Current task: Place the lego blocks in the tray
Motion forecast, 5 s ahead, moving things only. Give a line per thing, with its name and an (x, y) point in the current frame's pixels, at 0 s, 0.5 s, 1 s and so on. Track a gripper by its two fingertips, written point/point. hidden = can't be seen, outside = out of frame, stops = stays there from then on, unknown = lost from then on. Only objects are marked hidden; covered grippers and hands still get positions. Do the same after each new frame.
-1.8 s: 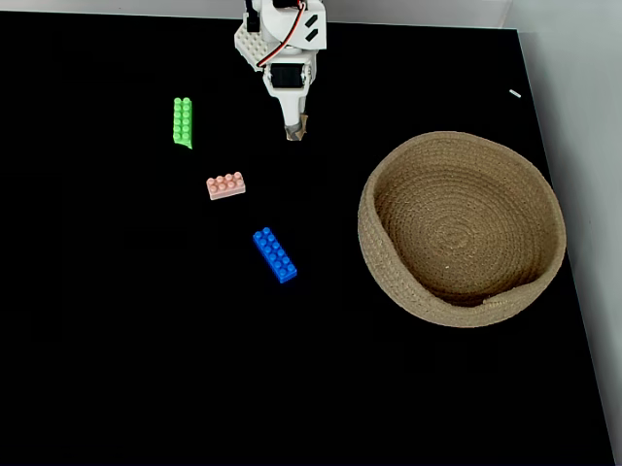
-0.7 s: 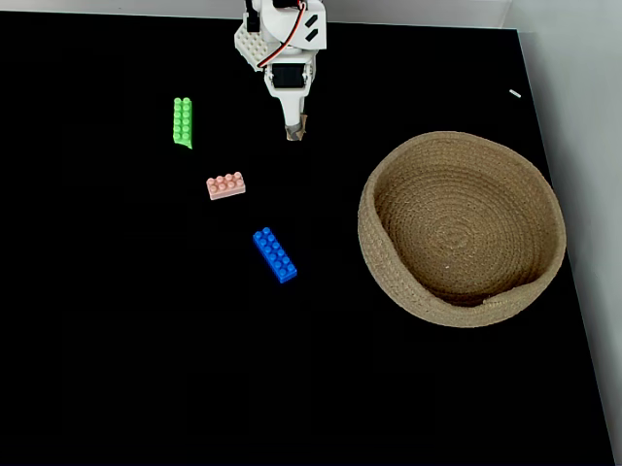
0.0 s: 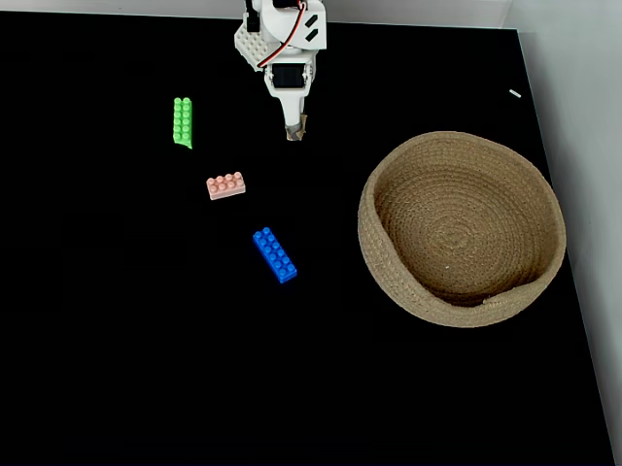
pink lego block: (225, 185) (225, 185) (225, 185) (225, 185) (225, 185) (226, 188) (231, 185) (282, 151) (360, 151) (434, 183) (432, 226)
white robot gripper: (294, 139)/(299, 134) (287, 143)/(294, 136) (260, 152)/(275, 128) (236, 176)/(253, 144) (211, 199)/(230, 160) (213, 208)/(228, 175) (222, 201)/(231, 178) (274, 162)/(284, 145) (350, 158)/(361, 137) (426, 184)/(435, 159) (290, 188)/(341, 170)

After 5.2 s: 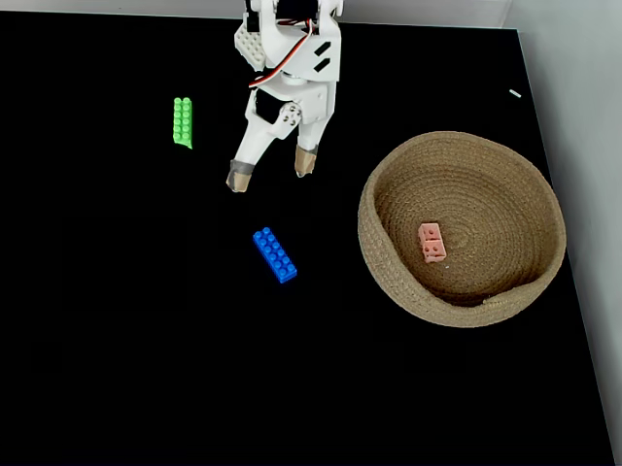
pink lego block: (431, 243) (431, 243) (431, 243) (431, 243) (431, 243) (431, 243) (440, 241) (445, 241) stops
blue lego block: (275, 255) (275, 255) (275, 255) (275, 255) (273, 258) (332, 217) (416, 233) (466, 244) stops
white robot gripper: (236, 189)/(303, 175) (226, 229)/(294, 207) (225, 254)/(293, 226) (224, 281)/(289, 251) (266, 273)/(287, 255) (328, 231)/(348, 213) (360, 224)/(390, 200) (320, 221)/(357, 190) (175, 195)/(214, 149) (132, 169)/(197, 119) (113, 129)/(206, 116)

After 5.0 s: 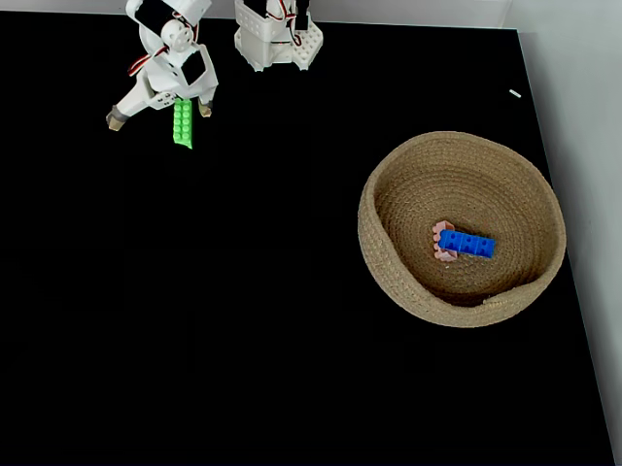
blue lego block: (466, 244) (466, 244) (466, 244) (466, 244) (480, 246) (493, 249) stops
green lego block: (183, 122) (183, 122) (204, 116) (331, 137) (405, 208) (401, 209) (398, 205) stops
white robot gripper: (113, 129)/(206, 116) (148, 132)/(214, 116) (184, 129)/(222, 113) (317, 152)/(337, 131) (403, 195)/(419, 166) (304, 195)/(346, 180) (265, 170)/(275, 169) (286, 164)/(292, 162) (289, 157)/(295, 155) (293, 150)/(297, 149) (293, 150)/(298, 149)

